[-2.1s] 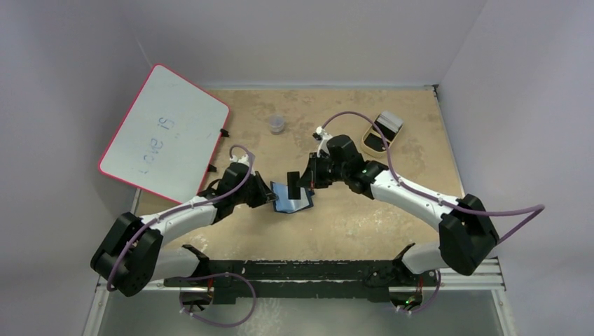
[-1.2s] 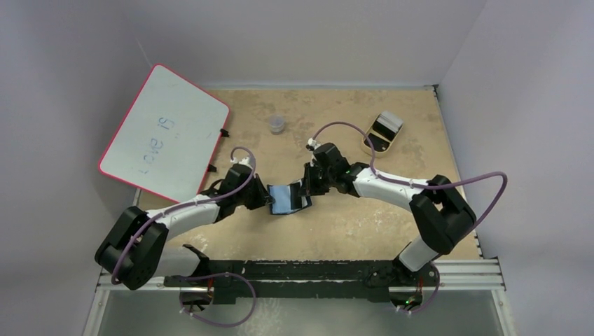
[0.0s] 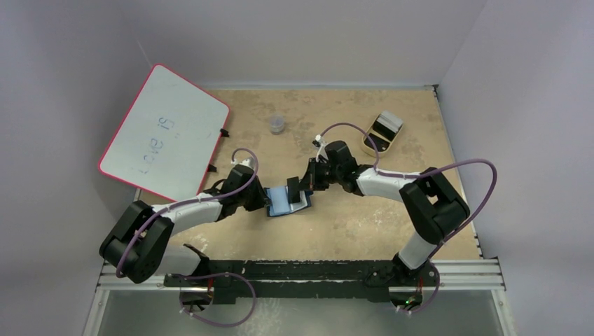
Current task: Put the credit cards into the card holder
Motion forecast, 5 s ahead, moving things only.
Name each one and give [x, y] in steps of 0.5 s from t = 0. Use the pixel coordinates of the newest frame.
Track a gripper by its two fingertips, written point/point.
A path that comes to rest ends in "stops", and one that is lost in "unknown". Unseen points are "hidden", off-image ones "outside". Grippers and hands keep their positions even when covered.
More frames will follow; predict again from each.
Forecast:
black credit card: [293, 190] [294, 188] [292, 187] [292, 190] [291, 198] [291, 200] [291, 199] [290, 198] [287, 196] stops

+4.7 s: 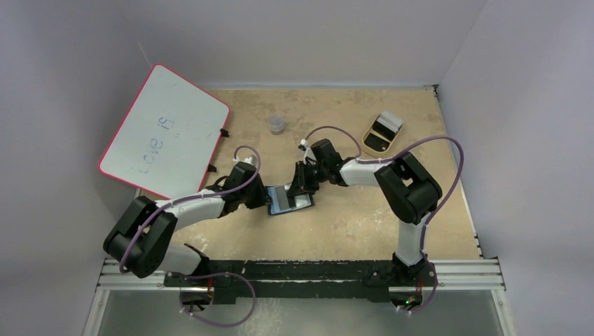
robot's left gripper: [271, 201]/[272, 201] [272, 201]/[273, 201] [273, 202]/[274, 201] [272, 203]/[273, 202] [272, 200]/[273, 200] [271, 202]/[272, 201] [265, 199]/[268, 198] [264, 192]/[273, 189] [267, 200]/[278, 195] [272, 199]/[282, 194] [277, 192]/[287, 187]

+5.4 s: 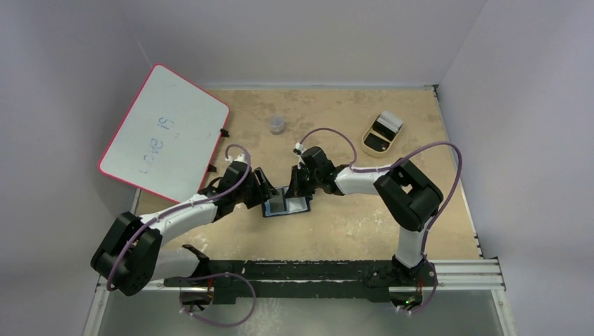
black credit card: [277, 200] [277, 199] [278, 199] [280, 198] [281, 197] [283, 196] [286, 196] [291, 196] [289, 197] [283, 199] [280, 200]
robot's left gripper: [267, 198]/[278, 193] [266, 200]/[278, 195] [271, 196]/[280, 191] [276, 193]/[280, 190] [276, 192]/[280, 190] [277, 192]/[279, 191] [281, 188]/[283, 187] [285, 187]/[286, 187] [284, 190]/[284, 189] [273, 185]/[275, 184] [277, 191]/[281, 189]

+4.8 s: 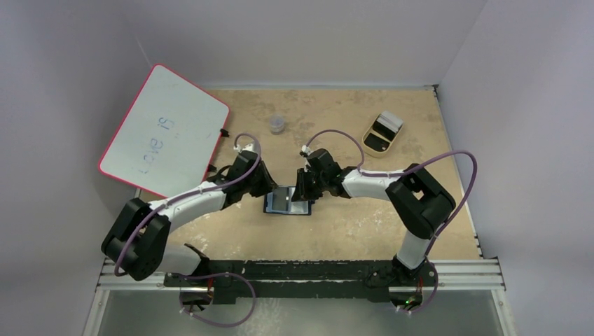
robot's left gripper: [275, 188]/[277, 186] [275, 192]/[282, 190] [271, 192]/[280, 190] [272, 191]/[281, 188] [271, 192]/[281, 189] [271, 192]/[282, 189] [271, 192]/[282, 189] [275, 192]/[285, 189] [280, 193]/[289, 189] [271, 193]/[282, 189] [273, 191]/[285, 188]

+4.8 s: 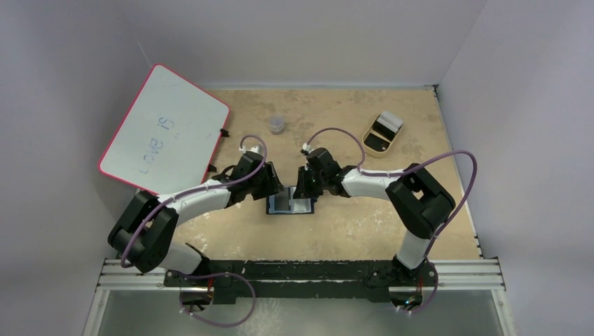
black credit card: [282, 199] [283, 199] [283, 199] [282, 199] [281, 199] [281, 199] [282, 199] [283, 199] [287, 197] [292, 197] [300, 198]
robot's left gripper: [272, 192]/[283, 189] [273, 193]/[284, 190] [277, 193]/[288, 189] [281, 191]/[291, 186] [272, 196]/[283, 191] [273, 196]/[284, 190] [274, 195]/[286, 190] [278, 193]/[288, 188] [284, 190]/[294, 185] [288, 190]/[297, 185] [296, 191]/[306, 186]
robot's right gripper: [294, 196]/[296, 196] [294, 196]/[296, 196] [294, 196]/[296, 196] [294, 196]/[296, 196] [291, 192]/[292, 192] [290, 196]/[290, 196] [290, 196]/[290, 196] [290, 196]/[290, 196] [291, 198]/[293, 198] [298, 189]/[300, 189] [334, 157]/[338, 157]

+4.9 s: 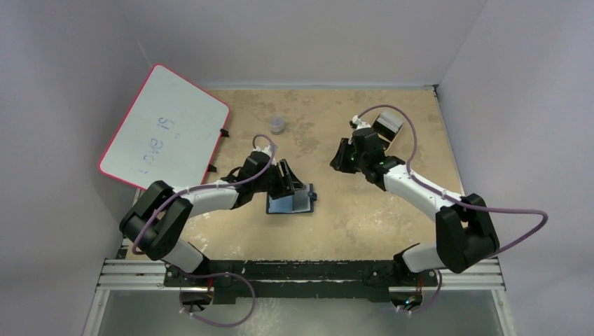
black credit card: [384, 130] hidden hidden hidden hidden hidden hidden [305, 151] [295, 173] [295, 182] [295, 188]
robot's left gripper: [295, 191]/[305, 186] [285, 188]/[300, 183] [261, 179]/[280, 178] [253, 178]/[273, 178] [255, 180]/[274, 181] [257, 180]/[276, 181] [256, 189]/[273, 188] [258, 198]/[272, 195] [262, 202]/[269, 201] stops
robot's right gripper: [331, 163]/[335, 164] [353, 123]/[364, 121] [376, 126]/[389, 121] [381, 130]/[393, 123] [388, 124]/[395, 120] [386, 119]/[386, 119] [340, 122]/[340, 122] [307, 152]/[307, 152] [297, 174]/[297, 174] [298, 185]/[298, 185] [298, 190]/[298, 190]

